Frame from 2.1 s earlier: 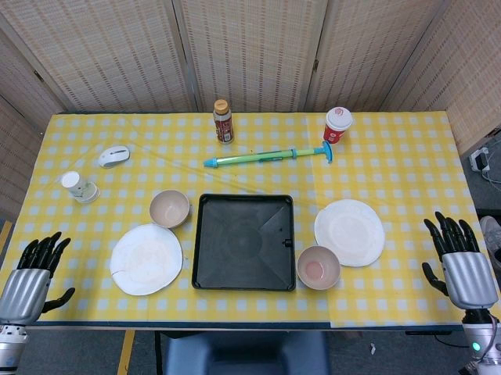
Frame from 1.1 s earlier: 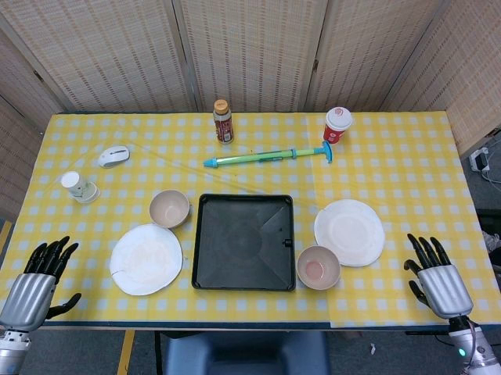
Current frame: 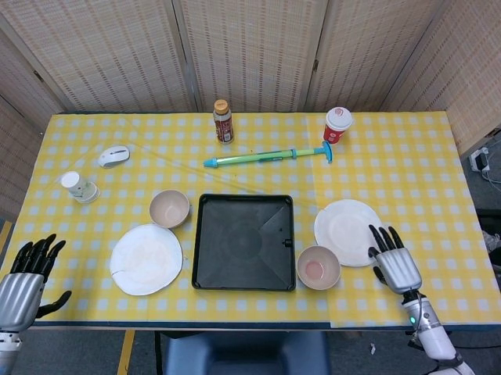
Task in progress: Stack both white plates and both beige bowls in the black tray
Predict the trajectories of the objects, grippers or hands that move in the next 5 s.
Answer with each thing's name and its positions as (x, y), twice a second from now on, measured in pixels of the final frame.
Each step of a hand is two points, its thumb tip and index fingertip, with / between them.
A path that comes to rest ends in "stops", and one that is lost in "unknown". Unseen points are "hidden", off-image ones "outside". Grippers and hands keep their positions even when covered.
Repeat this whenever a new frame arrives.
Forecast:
white plate: (349, 233) (349, 233) (347, 229) (348, 227) (345, 226) (342, 217) (303, 218) (259, 228) (245, 236) (246, 240) (247, 241)
left robot hand: (70, 292)/(64, 242) (67, 291)/(60, 241) (63, 290)/(56, 240) (63, 291)/(55, 241) (63, 291)/(55, 241) (65, 291)/(57, 241) (62, 290)/(53, 240) (52, 290)/(39, 239) (47, 289)/(31, 238) (46, 289)/(29, 238) (56, 295)/(44, 244)
right robot hand: (375, 268)/(370, 255) (368, 266)/(362, 250) (366, 260)/(366, 254) (369, 257)/(371, 253) (367, 255)/(369, 252) (366, 250)/(369, 246) (331, 248)/(334, 243) (287, 250)/(287, 247) (274, 254)/(264, 239) (280, 261)/(254, 223) (319, 269)/(301, 222)

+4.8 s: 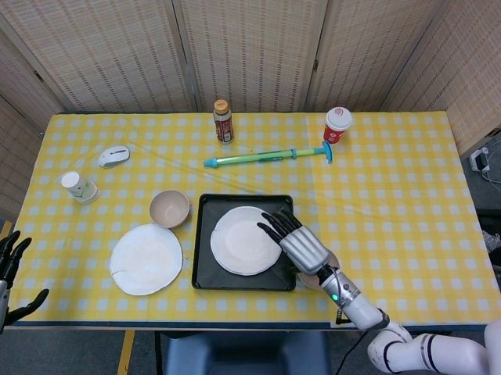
cracked white plate: (146, 259) (146, 259) (146, 259) (146, 259) (146, 259) (146, 259) (146, 257) (146, 257) (145, 256) (140, 253) (128, 252)
left robot hand: (47, 290)/(31, 239) (70, 302)/(64, 251) (103, 316)/(110, 276) (117, 309)/(122, 289) (133, 305)/(135, 288) (145, 300)/(146, 286) (148, 295)/(149, 284) (149, 294)/(151, 282) (148, 290)/(150, 278) (141, 285)/(142, 278) (129, 282)/(129, 276)
right robot hand: (288, 269)/(258, 224) (366, 270)/(364, 220) (402, 282)/(411, 231) (398, 280)/(406, 230) (395, 281)/(403, 230) (394, 281)/(400, 230) (395, 280)/(401, 228) (395, 280)/(401, 229) (395, 280)/(401, 229) (394, 283)/(398, 230) (396, 284)/(404, 230)

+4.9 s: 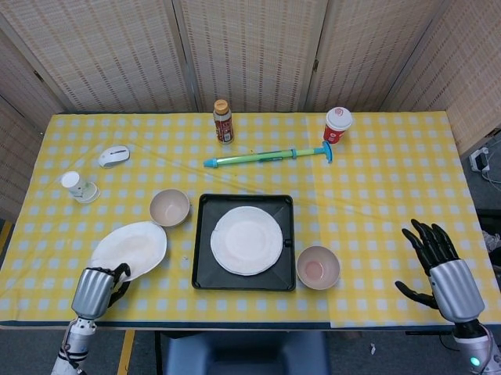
cracked white plate: (128, 252) (131, 252) (166, 256) (207, 258) (231, 246) (242, 236) (246, 237) stops
left robot hand: (128, 281)/(128, 275) (130, 286)/(130, 279) (161, 293)/(163, 285) (198, 292)/(202, 285) (221, 278)/(226, 271) (233, 266)/(237, 259) (240, 270)/(249, 251) (229, 275)/(241, 245) (194, 252)/(200, 233) (168, 231)/(171, 221) (163, 228)/(166, 217)
right robot hand: (396, 283)/(403, 230) (397, 286)/(405, 233) (401, 293)/(410, 239) (415, 296)/(432, 242) (428, 291)/(450, 236) (431, 285)/(456, 229) (435, 282)/(465, 227) (431, 283)/(459, 228) (417, 284)/(436, 229) (409, 283)/(424, 228) (408, 281)/(423, 226)

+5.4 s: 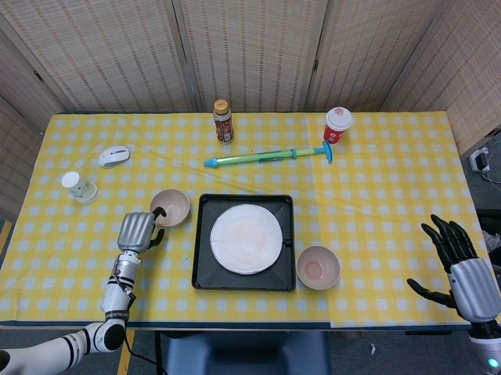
beige bowl: (169, 208) (169, 208) (177, 209) (194, 214) (230, 231) (244, 236) stops
left robot hand: (163, 230)/(165, 216) (163, 228)/(163, 222) (171, 229)/(171, 225) (186, 236)/(187, 231) (218, 252)/(220, 247) (233, 257)/(237, 245) (228, 259)/(241, 222) (168, 258)/(172, 215) (87, 260)/(78, 216) (69, 269)/(56, 226) (70, 270)/(56, 225)
right robot hand: (409, 280)/(423, 224) (405, 283)/(415, 227) (402, 286)/(407, 229) (400, 287)/(404, 231) (406, 288)/(415, 232) (414, 288)/(427, 230) (415, 286)/(428, 229) (403, 290)/(408, 236) (381, 293)/(375, 255) (358, 293)/(351, 274) (335, 288)/(329, 276)

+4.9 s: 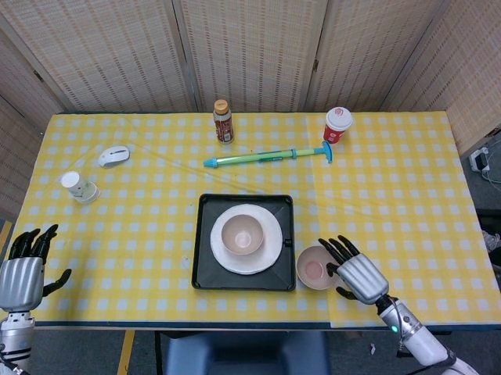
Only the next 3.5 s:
beige bowl with pink centre: (318, 267) (316, 262) (319, 252) (283, 235) (250, 230) (240, 230) (241, 234) (242, 234)
left robot hand: (70, 270)/(57, 226) (67, 269)/(52, 223) (70, 270)/(56, 223) (68, 268)/(53, 222) (59, 266)/(40, 220) (59, 266)/(38, 219) (61, 266)/(41, 220) (61, 271)/(45, 224)
right robot hand: (337, 289)/(330, 275) (327, 284)/(325, 279) (333, 273)/(330, 269) (301, 256)/(298, 251) (268, 247)/(266, 243) (256, 247)/(254, 243) (263, 248)/(252, 237) (319, 250)/(307, 212)

